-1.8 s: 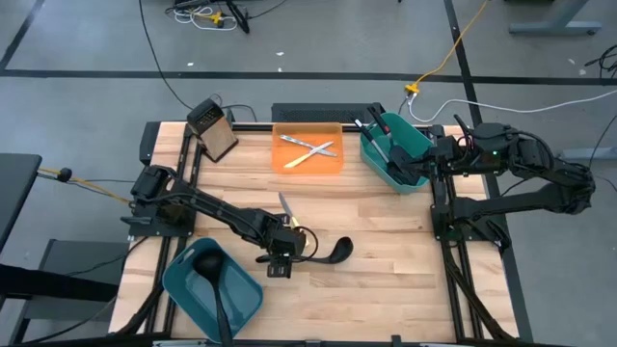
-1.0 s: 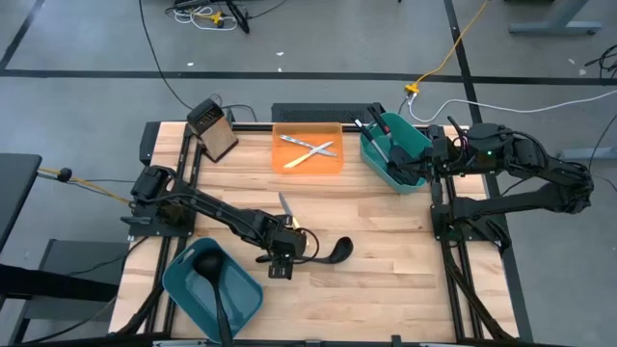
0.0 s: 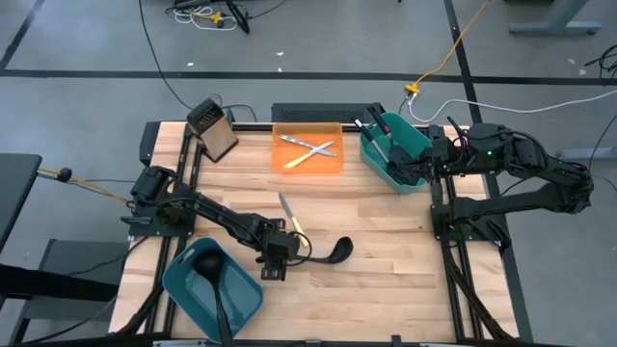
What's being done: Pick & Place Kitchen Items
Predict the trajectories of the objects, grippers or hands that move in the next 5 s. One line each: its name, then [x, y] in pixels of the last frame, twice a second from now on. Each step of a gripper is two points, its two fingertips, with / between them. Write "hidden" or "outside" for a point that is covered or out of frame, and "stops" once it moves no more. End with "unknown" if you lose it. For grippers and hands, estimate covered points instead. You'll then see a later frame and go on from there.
robot's left gripper: [284, 248]/[282, 262] [282, 251]/[280, 265] [281, 254]/[280, 267] [281, 255]/[280, 266] [282, 257]/[282, 265] [282, 257]/[282, 264] [281, 259]/[281, 265] [280, 258]/[279, 264] [279, 258]/[278, 264] [279, 254]/[277, 261] [273, 244]/[271, 250]

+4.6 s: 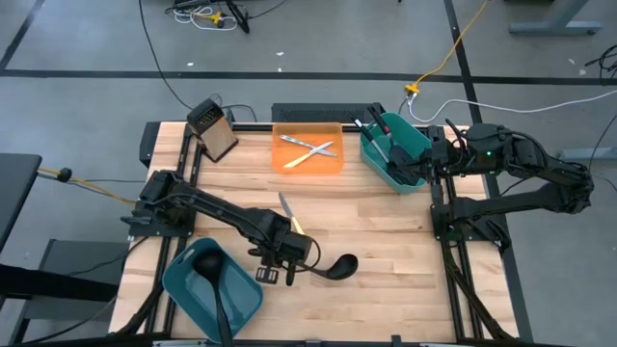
black ladle: [308, 266] [303, 253] [286, 250] [279, 245] [271, 240] [265, 235] [262, 234] [253, 231] [238, 238] [226, 250] [215, 263]
robot's left gripper: [278, 254]/[277, 260] [270, 240]/[268, 247] [254, 234]/[252, 241] [243, 227]/[241, 233] [237, 218]/[235, 225] [234, 216]/[231, 222] [232, 212]/[229, 219] [226, 211]/[223, 217] [210, 213]/[207, 219] [194, 233]/[190, 239] [183, 243]/[178, 248]
robot's right gripper: [397, 169]/[397, 168] [397, 169]/[397, 169] [398, 171]/[398, 170] [396, 167]/[396, 166] [395, 161]/[395, 160] [395, 160]/[395, 160] [395, 162]/[395, 162] [395, 162]/[395, 162] [394, 163]/[394, 162] [388, 164]/[388, 164] [382, 166]/[382, 165]

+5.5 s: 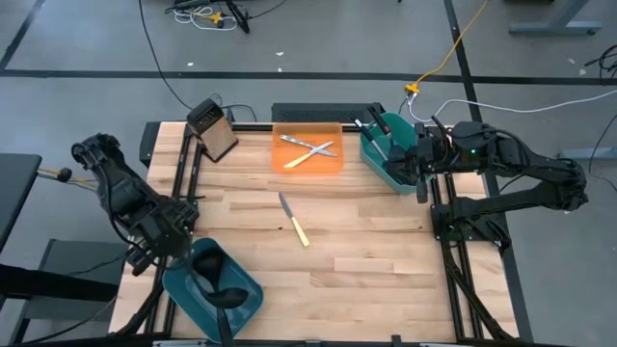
black ladle: [204, 277] [202, 273] [202, 271] [205, 270] [207, 270] [207, 271] [205, 274] [205, 276] [206, 275] [215, 280] [218, 281]
robot's left gripper: [178, 247]/[173, 252] [178, 245]/[174, 250] [176, 247]/[172, 252] [178, 249]/[174, 254] [179, 250]/[175, 255] [178, 250]/[175, 256] [173, 254]/[170, 259] [176, 256]/[172, 262] [176, 256]/[173, 262] [180, 254]/[172, 267] [176, 250]/[168, 263]

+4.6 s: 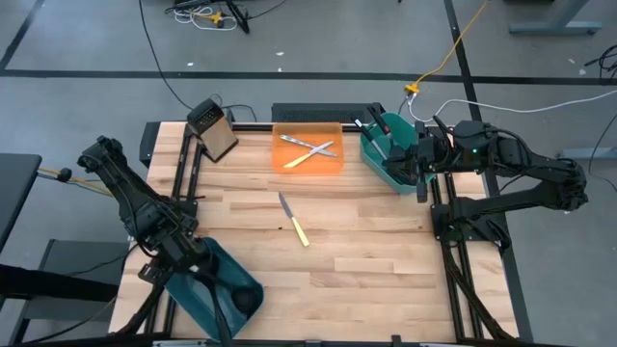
robot's left gripper: [180, 254]/[172, 267] [175, 250]/[167, 263] [186, 245]/[180, 255] [219, 224]/[218, 229] [258, 192]/[258, 192] [272, 173]/[272, 174] [278, 179]/[278, 180] [275, 188]/[275, 188] [253, 183]/[253, 183] [244, 176]/[244, 177] [244, 176]/[244, 176]
robot's right gripper: [382, 164]/[382, 164] [382, 164]/[382, 164] [382, 164]/[382, 163] [382, 168]/[382, 167] [382, 169]/[382, 168] [383, 169]/[382, 168] [383, 170]/[383, 169] [382, 170]/[382, 169] [381, 171]/[381, 170] [374, 171]/[374, 171] [364, 175]/[364, 175]

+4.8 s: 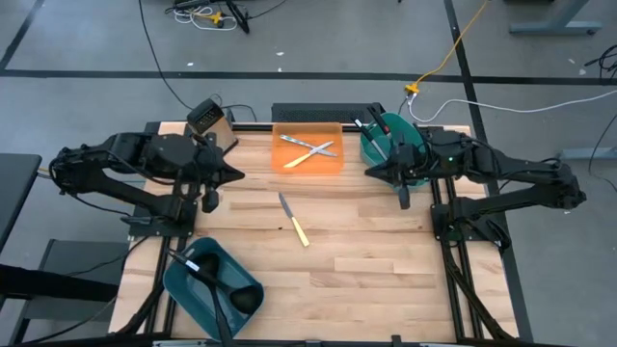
robot's left gripper: [244, 176]/[244, 176] [254, 179]/[254, 179] [263, 191]/[263, 191] [264, 195]/[264, 195] [269, 191]/[269, 192] [285, 190]/[285, 192] [298, 202]/[298, 209] [294, 204]/[294, 218] [295, 195]/[294, 212] [293, 192]/[291, 213] [292, 196]/[289, 216]
robot's right gripper: [366, 173]/[366, 173] [364, 176]/[364, 175] [371, 174]/[371, 174] [371, 180]/[371, 180] [375, 189]/[375, 188] [382, 189]/[382, 189] stops

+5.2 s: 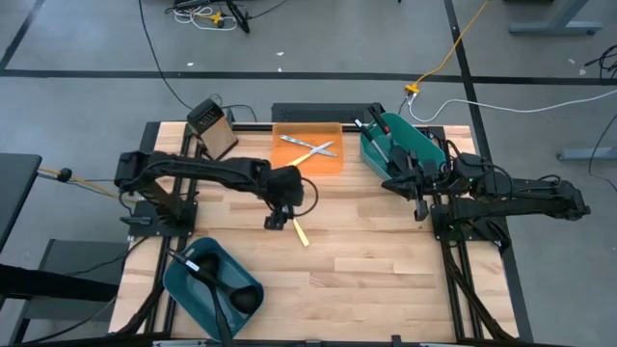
robot's left gripper: [295, 198]/[291, 218] [298, 204]/[290, 222] [303, 205]/[292, 222] [303, 209]/[291, 225] [306, 215]/[294, 231] [307, 223]/[294, 239] [305, 228]/[294, 242] stops

